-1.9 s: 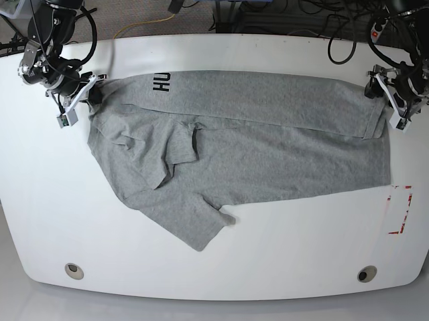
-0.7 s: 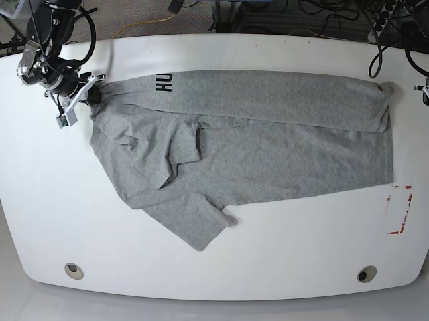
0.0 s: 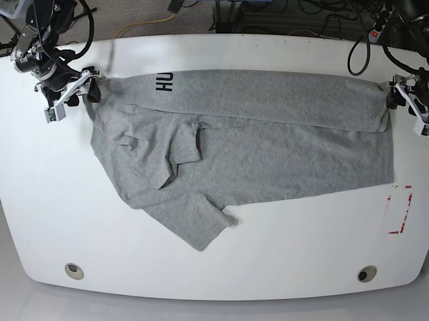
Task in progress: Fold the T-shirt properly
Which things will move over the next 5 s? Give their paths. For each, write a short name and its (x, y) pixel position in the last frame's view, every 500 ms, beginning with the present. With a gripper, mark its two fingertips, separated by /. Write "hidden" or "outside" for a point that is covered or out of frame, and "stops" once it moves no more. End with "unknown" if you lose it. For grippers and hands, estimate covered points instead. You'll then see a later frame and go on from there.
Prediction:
grey T-shirt: (236, 142) (236, 142) (236, 142) (238, 140) (240, 138) (240, 135) (237, 124) (235, 118) stops
robot's left gripper: (409, 116)/(390, 110) (373, 129)/(354, 121) (380, 108)/(360, 102) (384, 101)/(365, 94) (385, 101)/(366, 94) (392, 98)/(373, 91) (393, 87)/(374, 78) (390, 95)/(371, 86) (407, 131)/(386, 124) (420, 149)/(398, 145) (419, 147)/(398, 144)
robot's right gripper: (95, 102)/(77, 104) (95, 119)/(76, 122) (119, 148)/(101, 154) (102, 141)/(83, 146) (98, 95)/(78, 99) (101, 85)/(92, 86) (91, 69)/(89, 69) (101, 66)/(75, 75) (97, 128)/(72, 133) (112, 181)/(90, 184) (134, 183)/(114, 185)

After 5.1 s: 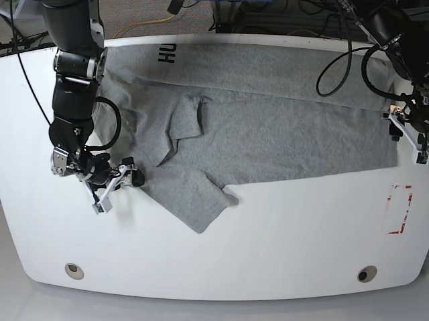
grey T-shirt: (235, 118) (235, 118) (235, 118) (235, 118) (233, 132) (235, 128) (233, 105) (234, 93) stops
robot's left gripper: (418, 147)/(397, 144) (419, 160)/(397, 162) (407, 164)/(384, 171) (385, 172)/(383, 173) (383, 195)/(381, 195) (392, 179)/(391, 179) (399, 132)/(398, 132) (396, 108)/(395, 108) (409, 114)/(387, 106) (393, 124)/(370, 114) (382, 106)/(360, 96)
robot's right gripper: (140, 183)/(119, 185) (140, 182)/(138, 182) (140, 182)/(138, 182) (139, 183)/(139, 183) (129, 202)/(128, 202) (110, 190)/(109, 190) (107, 137)/(106, 138) (102, 105)/(101, 105) (109, 99)/(85, 105) (136, 148)/(114, 154) (156, 150)/(139, 152)

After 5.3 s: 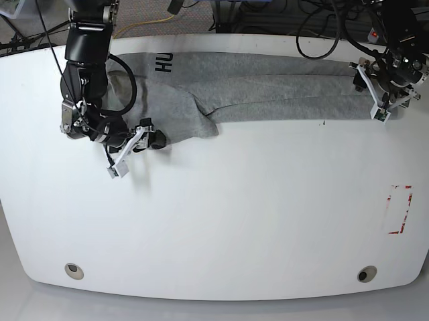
grey T-shirt: (235, 92) (235, 91) (235, 90) (235, 90) (235, 89) (235, 88) (233, 93) (232, 97) (232, 97) (220, 98) (207, 99)
robot's left gripper: (382, 105)/(360, 95) (381, 105)/(360, 96) (379, 102)/(358, 93) (380, 102)/(359, 92) (380, 108)/(359, 98) (391, 128)/(368, 123) (404, 105)/(380, 107) (400, 97)/(380, 102) (373, 102)/(368, 103) (363, 115)/(360, 114) (272, 125)/(269, 123)
robot's right gripper: (162, 145)/(145, 147) (161, 143)/(160, 143) (148, 131)/(147, 132) (130, 101)/(129, 101) (111, 92)/(98, 94) (154, 95)/(133, 102) (151, 106)/(133, 108) (150, 107)/(132, 110) (151, 106)/(132, 110) stops

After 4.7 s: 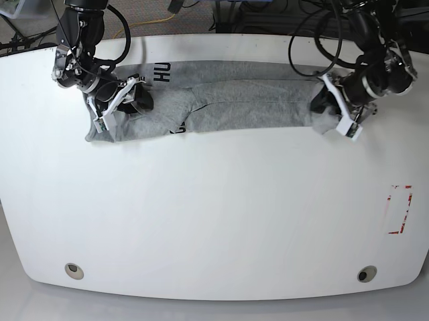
grey T-shirt: (216, 98) (201, 99) (196, 99) (196, 99) (196, 100) (196, 100) (196, 100) (186, 104) (177, 119) (187, 128) (197, 131)
robot's left gripper: (318, 119)/(315, 117) (259, 124)/(256, 122) (238, 121)/(223, 107) (217, 138)/(197, 119) (295, 123)/(278, 113) (303, 110)/(298, 107) (304, 106)/(299, 103) (298, 113)/(293, 109) (257, 138)/(252, 135) (249, 132)/(244, 129) (253, 119)/(249, 116)
robot's right gripper: (148, 106)/(135, 108) (148, 106)/(135, 108) (148, 106)/(135, 108) (148, 108)/(135, 111) (118, 131)/(94, 132) (87, 122)/(68, 114) (121, 111)/(102, 107) (114, 109)/(112, 108) (115, 123)/(112, 123) (167, 127)/(165, 128) (206, 145)/(205, 145)

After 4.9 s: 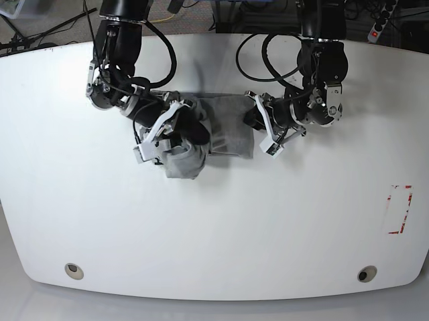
grey T-shirt: (196, 131) (201, 129) (213, 127) (216, 128) (216, 129) (215, 130) (214, 131) (220, 131) stops
robot's left gripper: (253, 120)/(249, 117) (254, 119)/(249, 116) (293, 130)/(289, 129) (321, 126)/(317, 124) (318, 122)/(314, 120) (320, 118)/(316, 116) (320, 118)/(316, 116) (320, 118)/(316, 116) (315, 130)/(310, 126) (262, 116)/(258, 111) (246, 91)/(243, 86)
robot's right gripper: (201, 144)/(199, 145) (230, 133)/(214, 139) (242, 133)/(223, 143) (229, 108)/(211, 119) (246, 80)/(228, 93) (248, 95)/(237, 103) (249, 101)/(248, 101) (272, 116)/(271, 117) (285, 102)/(266, 122) (205, 170)/(183, 180) (166, 178)/(157, 181)

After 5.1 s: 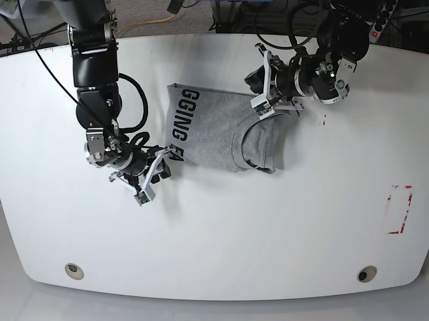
grey T-shirt: (223, 130) (224, 131) (231, 129) (245, 124) (255, 124) (249, 130) (263, 131) (276, 132) (281, 134) (316, 146) (401, 136)
robot's left gripper: (250, 93)/(246, 87) (262, 111)/(258, 106) (275, 136)/(271, 132) (291, 161)/(287, 156) (261, 153)/(256, 148) (243, 138)/(226, 129) (262, 140)/(245, 134) (285, 150)/(263, 143) (305, 142)/(278, 139) (328, 155)/(302, 151) (420, 139)/(398, 136)
robot's right gripper: (167, 176)/(159, 179) (173, 159)/(165, 163) (178, 121)/(170, 127) (203, 98)/(195, 105) (223, 84)/(216, 92) (190, 109)/(182, 115) (174, 118)/(166, 124) (174, 118)/(166, 124) (175, 118)/(166, 124) (175, 121)/(166, 127) (175, 124)/(167, 130)

